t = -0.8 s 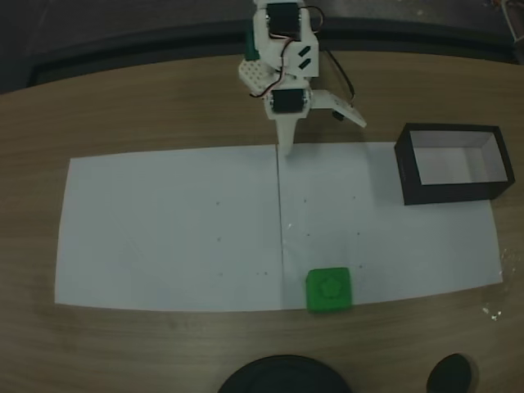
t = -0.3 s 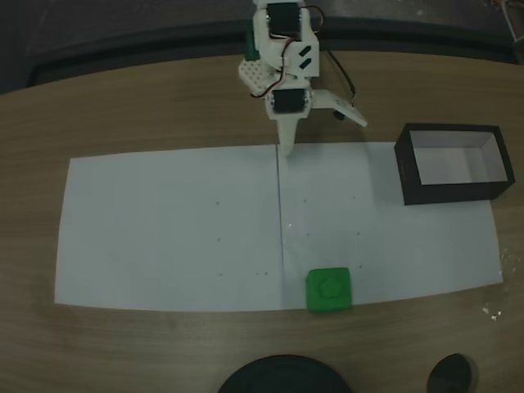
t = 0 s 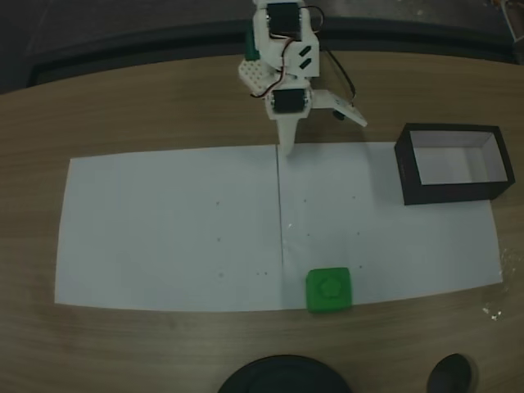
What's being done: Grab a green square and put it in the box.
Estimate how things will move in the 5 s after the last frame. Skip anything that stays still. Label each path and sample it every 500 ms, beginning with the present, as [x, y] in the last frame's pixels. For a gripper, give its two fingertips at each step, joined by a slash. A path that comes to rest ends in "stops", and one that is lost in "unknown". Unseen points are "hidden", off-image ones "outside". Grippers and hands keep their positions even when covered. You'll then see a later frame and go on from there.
green cube: [328, 289] [328, 289] [328, 289] [328, 289] [328, 287] [327, 284] [384, 209] [441, 134] [464, 105] [461, 114] [452, 135]
white robot gripper: [283, 149]/[285, 156] [289, 158]/[293, 166] [329, 152]/[351, 175] [336, 226]/[353, 269] [331, 255]/[343, 297] [326, 269]/[333, 304] [377, 198]/[397, 221] [428, 127]/[460, 139] [451, 100]/[485, 105] [452, 103]/[483, 107] [449, 108]/[477, 114]

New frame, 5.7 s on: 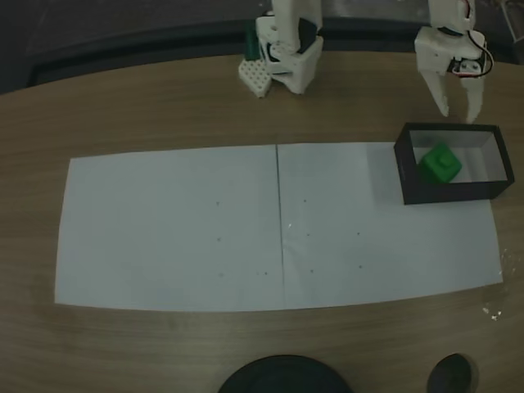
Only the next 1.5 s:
white robot gripper: [445, 115]/[470, 123] [300, 48]/[316, 64] [261, 92]/[261, 96] [256, 147]/[255, 153]

